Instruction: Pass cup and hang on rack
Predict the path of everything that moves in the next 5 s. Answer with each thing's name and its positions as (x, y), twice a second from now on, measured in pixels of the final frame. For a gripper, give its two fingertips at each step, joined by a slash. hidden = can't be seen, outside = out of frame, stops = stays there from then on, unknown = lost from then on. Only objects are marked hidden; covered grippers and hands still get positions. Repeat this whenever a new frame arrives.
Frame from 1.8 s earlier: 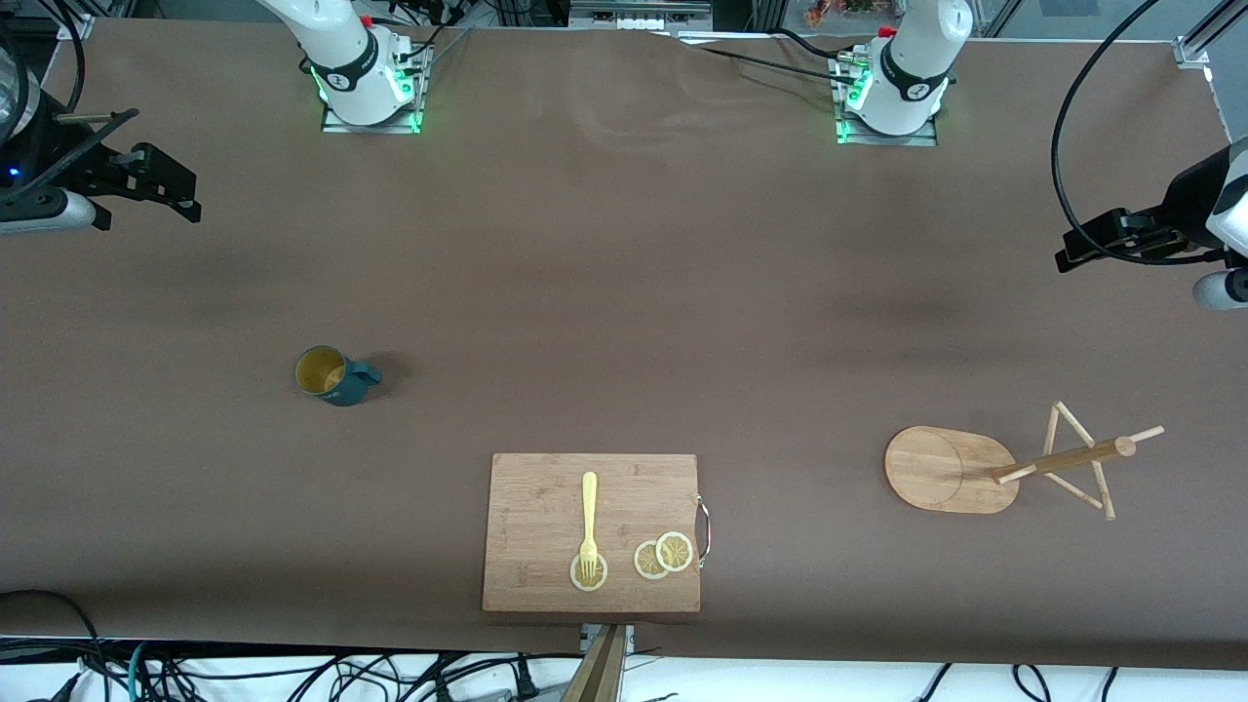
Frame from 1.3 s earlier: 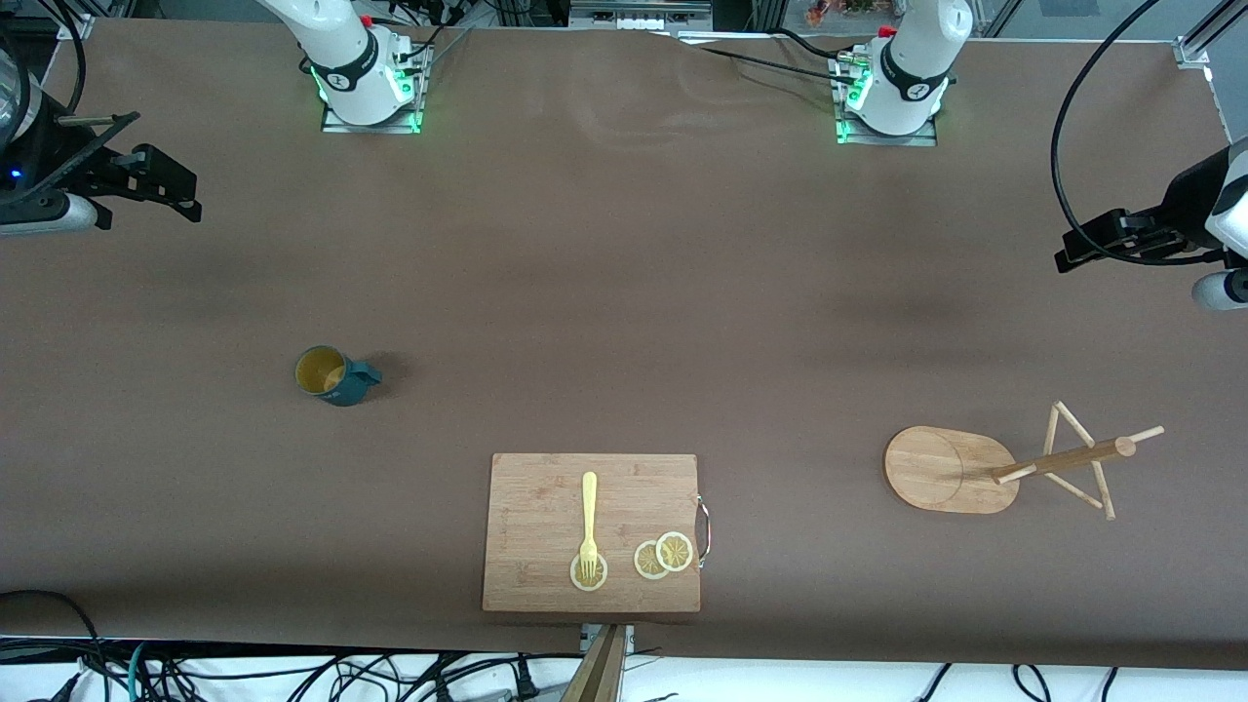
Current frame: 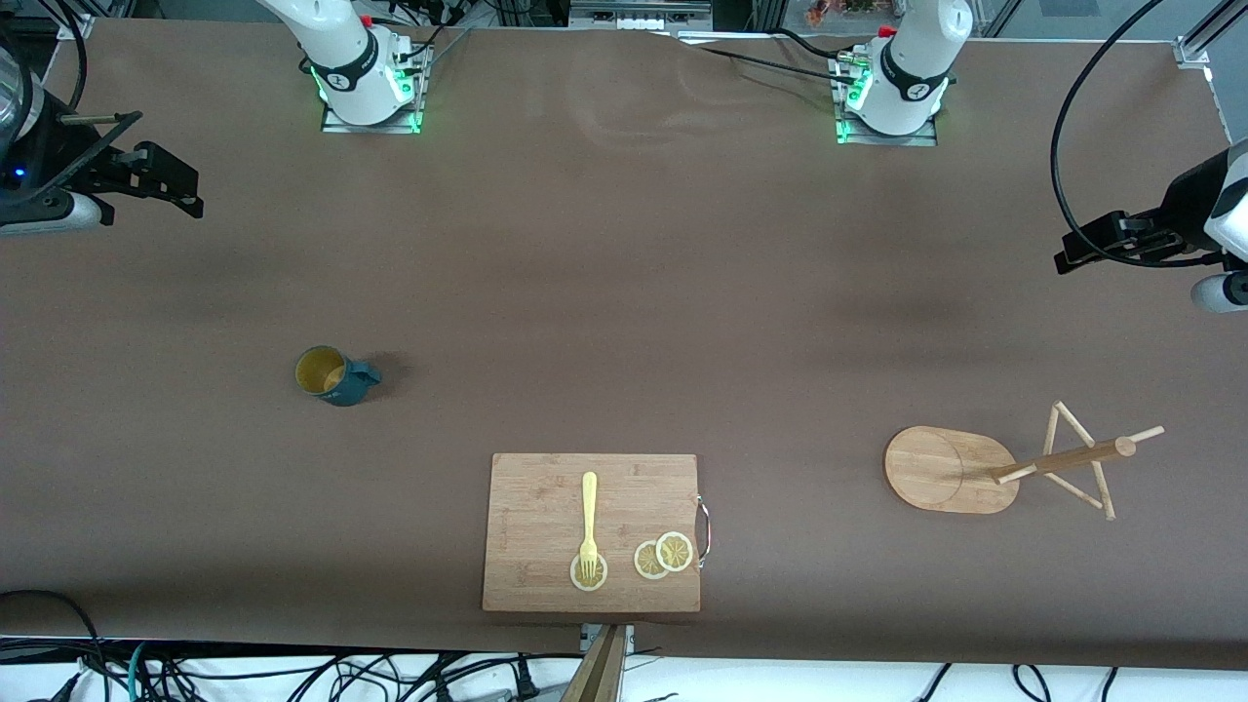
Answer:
robot's right gripper: (116, 218)/(197, 211) (116, 218)/(197, 211) (116, 218)/(197, 211) (123, 223)/(203, 217) (153, 259)/(228, 252) (203, 296)/(270, 289) (225, 329)/(287, 319) (233, 340)/(292, 331) (247, 356)/(302, 348) (266, 369)/(311, 362) (275, 373)/(313, 367)

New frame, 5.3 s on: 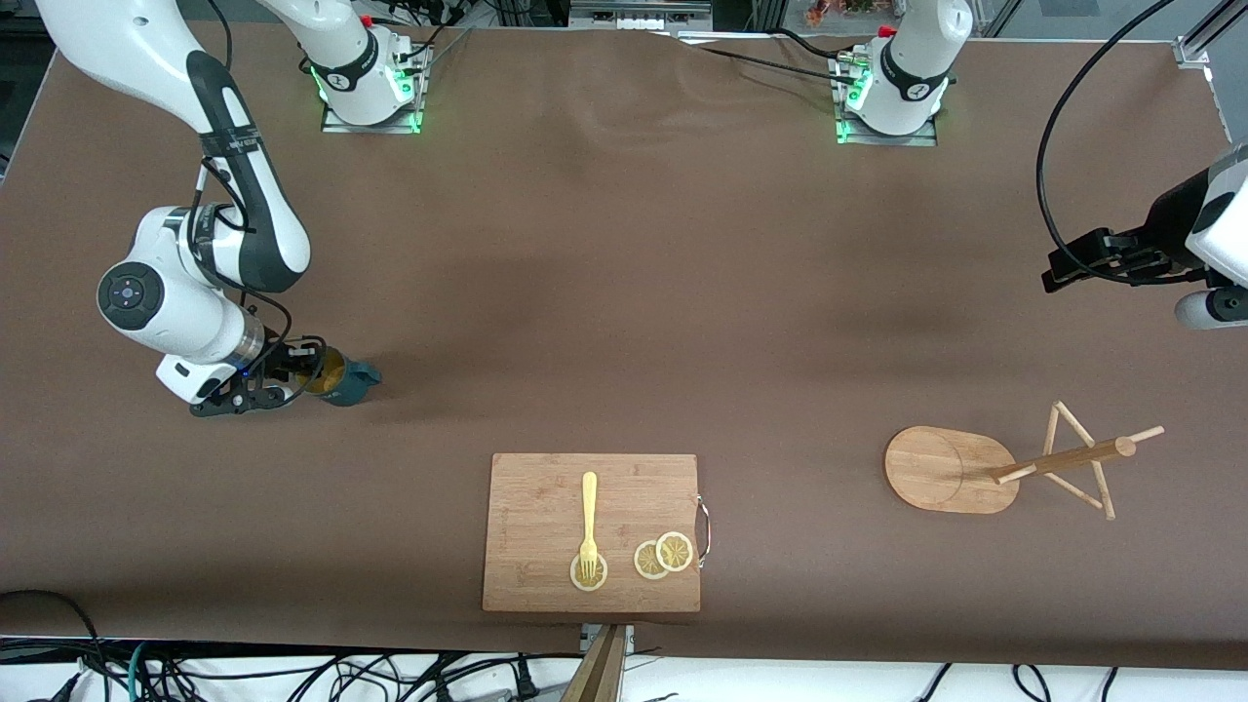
teal mug with yellow interior: (335, 376) (335, 376) (346, 379) (387, 379) (513, 344) (640, 308) (706, 291) stops
robot's left gripper: (1048, 283)/(1125, 276) (1050, 282)/(1128, 275) (1051, 281)/(1128, 275) (1049, 281)/(1126, 274) (1047, 281)/(1123, 275) (1035, 269)/(1111, 288) (1031, 260)/(1101, 296) (1027, 261)/(1081, 311) (1012, 274)/(1045, 331) (947, 276)/(967, 336) (874, 274)/(887, 332)
robot's right gripper: (284, 376)/(316, 371) (298, 376)/(312, 374) (303, 380)/(305, 379) (345, 378)/(347, 378) (457, 346)/(459, 346) (608, 302)/(610, 301) (688, 283)/(689, 283) (688, 285)/(690, 285) (685, 287)/(687, 287) (674, 291)/(693, 290) (635, 294)/(682, 294)

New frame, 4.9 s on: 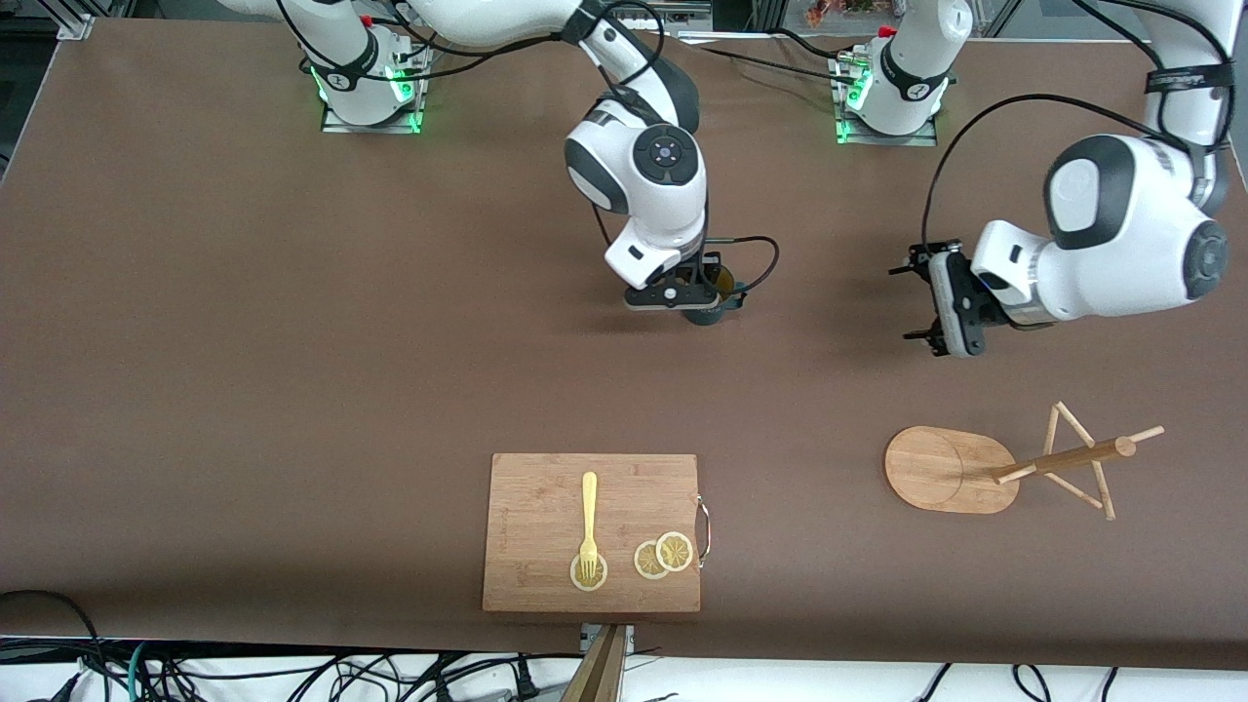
teal mug with yellow interior: (710, 293) (710, 293) (710, 293) (710, 293) (710, 293) (710, 293) (709, 292) (711, 292) (727, 309) (760, 320) (866, 324)
robot's left gripper: (895, 275)/(910, 333) (813, 271)/(825, 326) (775, 270)/(785, 320) (754, 275)/(762, 323) (739, 276)/(748, 321) (732, 275)/(740, 320) (725, 277)/(731, 313) (724, 293)/(725, 303) (728, 305)/(732, 316) (770, 300)/(775, 311) (869, 284)/(873, 293)
robot's right gripper: (653, 290)/(692, 289) (546, 312)/(609, 312) (374, 336)/(442, 337) (262, 267)/(333, 271) (213, 252)/(285, 252) (199, 255)/(272, 254) (182, 247)/(255, 247) (164, 241)/(241, 243) (172, 245)/(247, 247) (161, 252)/(238, 256) (150, 253)/(225, 260)

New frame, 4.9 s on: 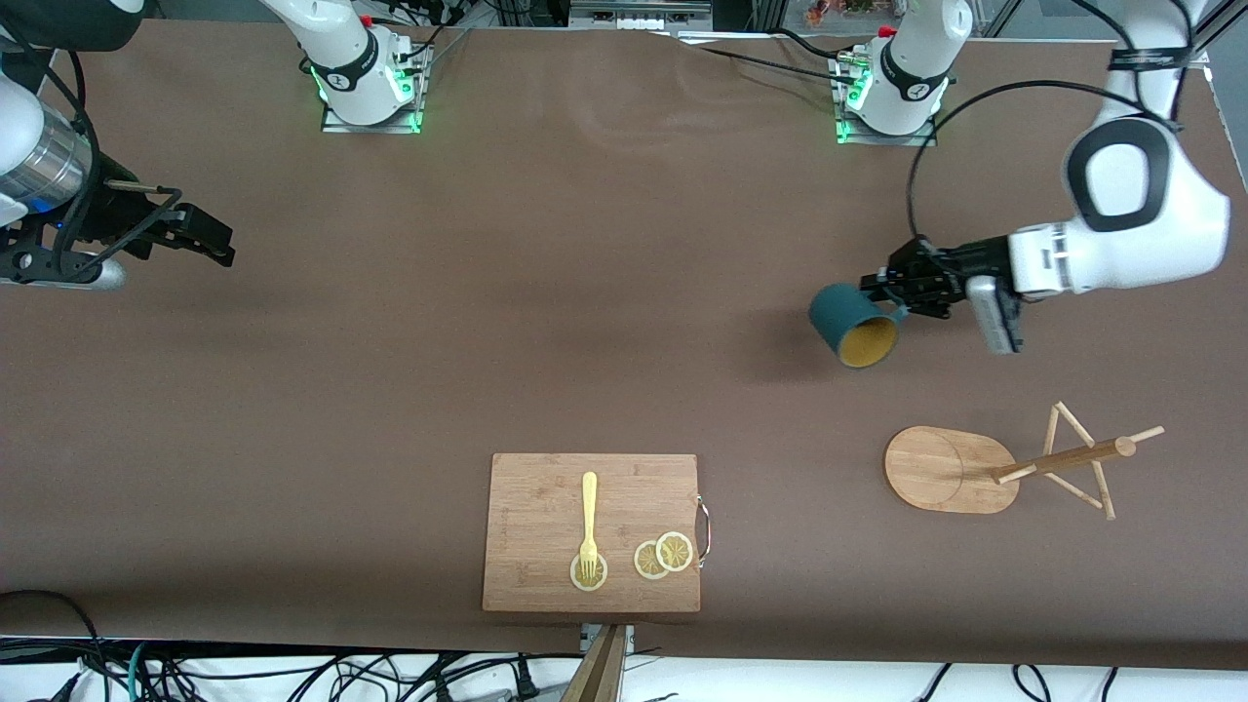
teal mug with yellow interior: (856, 324) (935, 328) (984, 349) (1027, 375) (1039, 405) (1046, 414) stops
robot's left gripper: (856, 285)/(861, 294) (934, 280)/(936, 284) (983, 294)/(980, 295) (1026, 328)/(1019, 326) (1036, 360)/(1027, 358) (1048, 369)/(1038, 366) (1053, 373)/(1030, 371) (1071, 361)/(1032, 360) (1083, 322)/(1059, 326) (1089, 303)/(1093, 316) (1052, 290)/(1093, 312)

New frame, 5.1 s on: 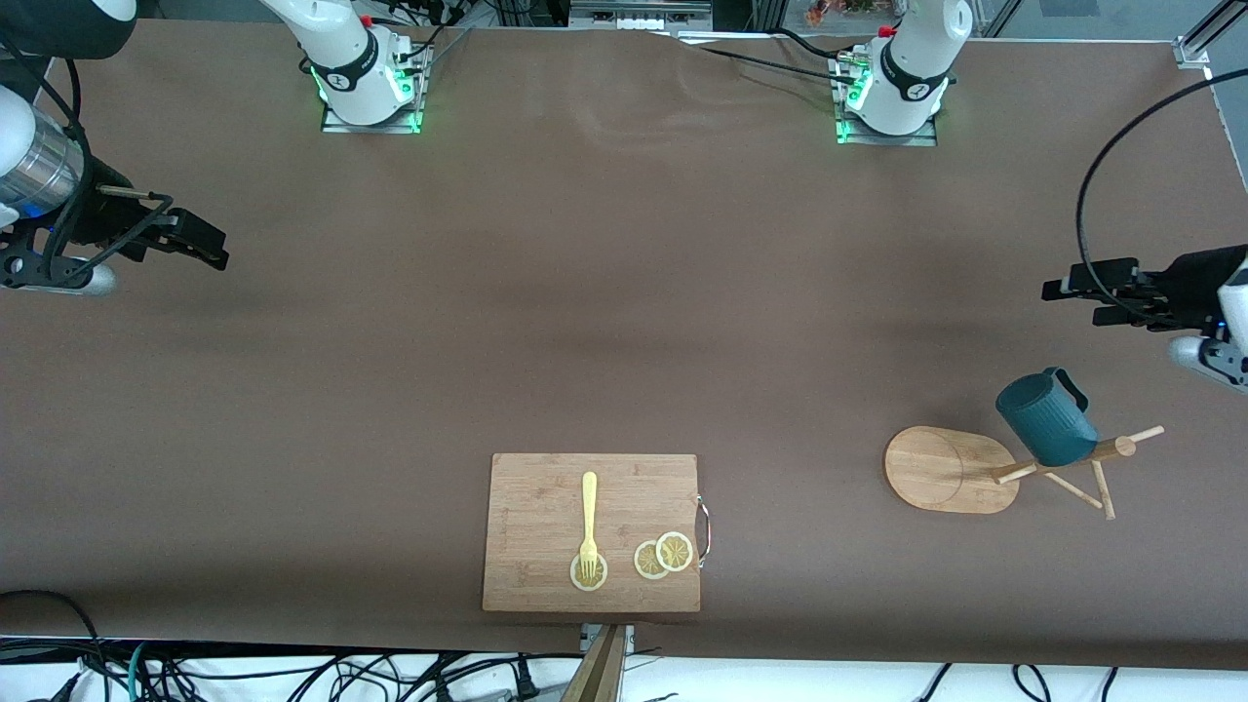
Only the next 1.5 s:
robot's left gripper: (1046, 292)/(1092, 315) (1053, 288)/(1124, 317) (1064, 258)/(1151, 277) (1057, 252)/(1140, 266)

